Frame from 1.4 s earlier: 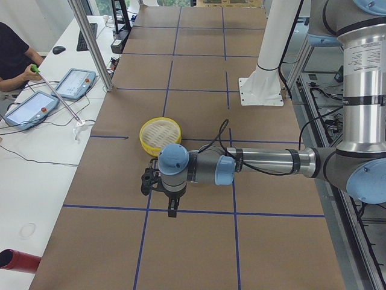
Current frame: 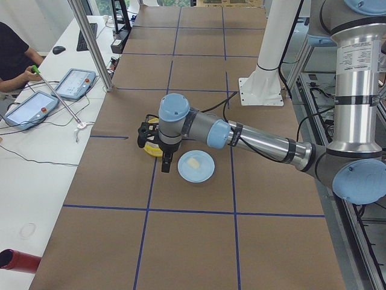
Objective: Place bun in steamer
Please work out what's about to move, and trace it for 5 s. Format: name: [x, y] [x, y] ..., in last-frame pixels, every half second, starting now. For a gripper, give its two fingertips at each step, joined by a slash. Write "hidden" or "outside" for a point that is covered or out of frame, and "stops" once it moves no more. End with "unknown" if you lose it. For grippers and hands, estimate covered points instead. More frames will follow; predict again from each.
pale cream bun: [193, 163] [193, 163] [193, 163] [193, 163] [193, 163] [193, 163] [193, 163] [193, 163] [193, 163] [193, 161] [193, 154]
robot's left gripper: [165, 171]/[169, 151] [175, 157]/[178, 138] [188, 152]/[189, 136] [195, 161]/[196, 145] [195, 165]/[197, 150] [192, 167]/[194, 152] [191, 171]/[193, 157] [192, 171]/[194, 157] [192, 169]/[193, 161] [193, 165]/[193, 163] [193, 157]/[194, 155]

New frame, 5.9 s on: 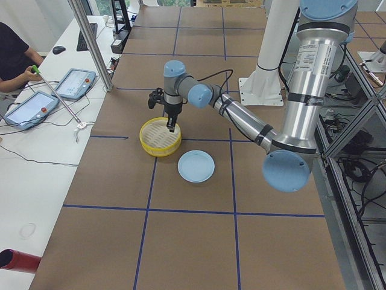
pale cream bun: [171, 127] [166, 125] [160, 122] [160, 126] [160, 130] [161, 132] [162, 133] [163, 134] hidden hidden hidden
robot's left gripper: [172, 132]/[172, 130] [163, 122]/[164, 120] [162, 127]/[163, 124] [161, 132]/[162, 130] [162, 135]/[163, 133] [162, 136]/[164, 131] [159, 133]/[165, 121] [159, 127]/[166, 115] [156, 146]/[164, 131] [156, 191]/[166, 173] [174, 223]/[180, 200]

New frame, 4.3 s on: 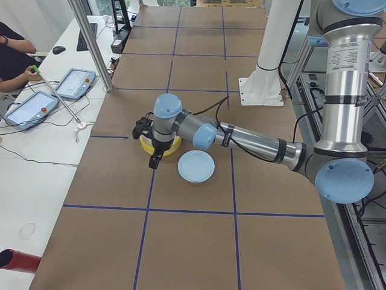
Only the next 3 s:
robot's left gripper: [155, 169]/[164, 152] [165, 215]/[173, 194] [180, 228]/[186, 205] [185, 226]/[188, 203] [184, 221]/[188, 198] stops

